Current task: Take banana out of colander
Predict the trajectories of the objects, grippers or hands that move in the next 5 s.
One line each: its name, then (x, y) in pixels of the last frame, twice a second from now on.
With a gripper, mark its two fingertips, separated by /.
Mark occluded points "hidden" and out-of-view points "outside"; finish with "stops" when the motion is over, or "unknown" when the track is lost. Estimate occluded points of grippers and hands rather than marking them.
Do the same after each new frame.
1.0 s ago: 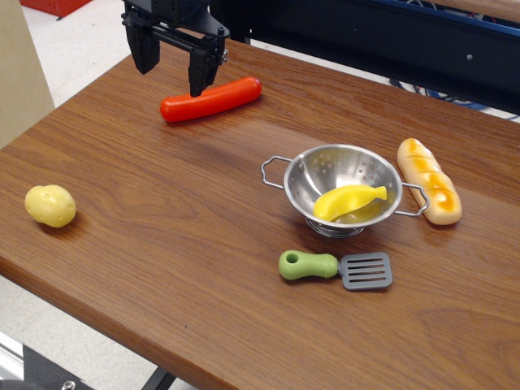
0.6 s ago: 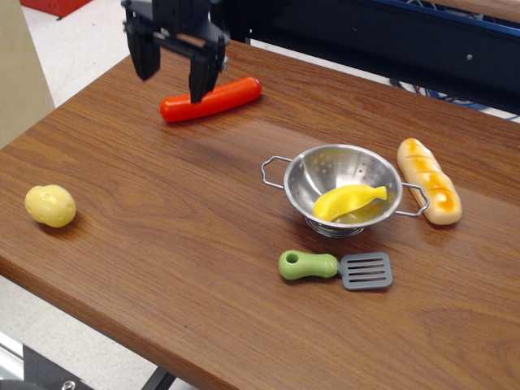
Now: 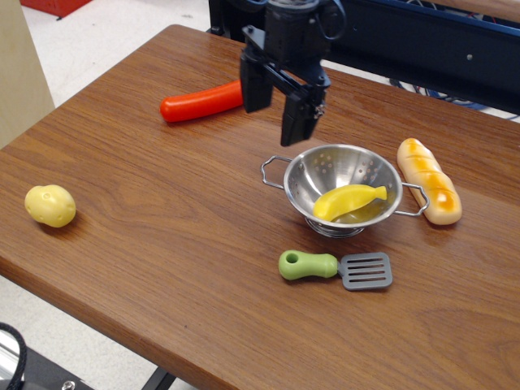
yellow toy banana: (347, 201) (347, 201) (347, 201) (347, 201) (347, 201) (348, 201) (349, 163) (278, 118) (160, 108) (161, 138) (168, 158)
black robot gripper: (255, 110)/(291, 144) (307, 122)/(344, 160) (332, 146)/(371, 186) (330, 163)/(368, 206) (325, 180)/(362, 222) (332, 198)/(355, 222) (334, 162)/(355, 180) (263, 118)/(283, 137) (145, 110)/(162, 126) (147, 139)/(163, 154) (142, 136)/(173, 167)

